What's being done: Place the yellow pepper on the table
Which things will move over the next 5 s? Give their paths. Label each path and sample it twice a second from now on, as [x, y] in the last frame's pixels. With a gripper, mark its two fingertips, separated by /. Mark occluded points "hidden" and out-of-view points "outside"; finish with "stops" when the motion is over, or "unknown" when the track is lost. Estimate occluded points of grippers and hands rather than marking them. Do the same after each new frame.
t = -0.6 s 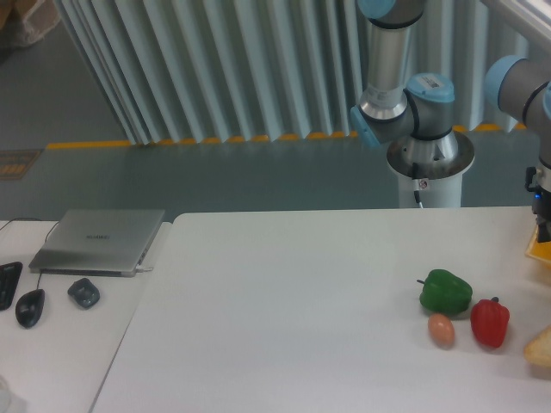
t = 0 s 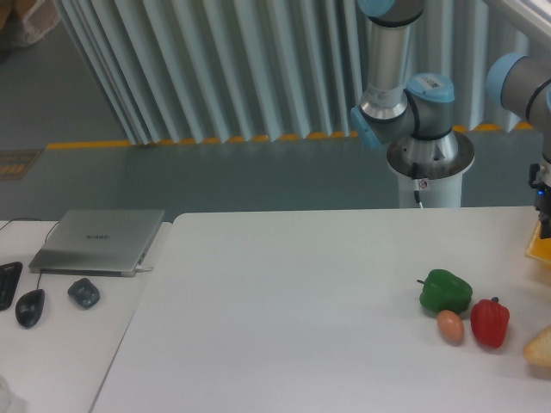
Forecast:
gripper: outside/[548, 238] outside/[547, 234] outside outside outside outside outside outside outside outside outside

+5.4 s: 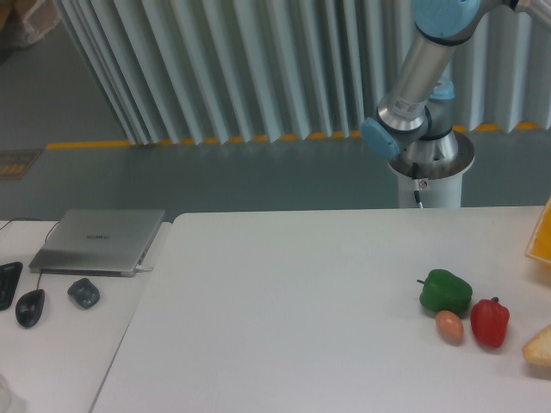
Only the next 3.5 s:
yellow bell pepper: hidden hidden hidden hidden [540, 299] [512, 335] [496, 363] [492, 381]
gripper: outside outside outside outside outside/[545, 289] [529, 338]/[513, 320] [511, 364]/[493, 344] [515, 364]/[484, 330]

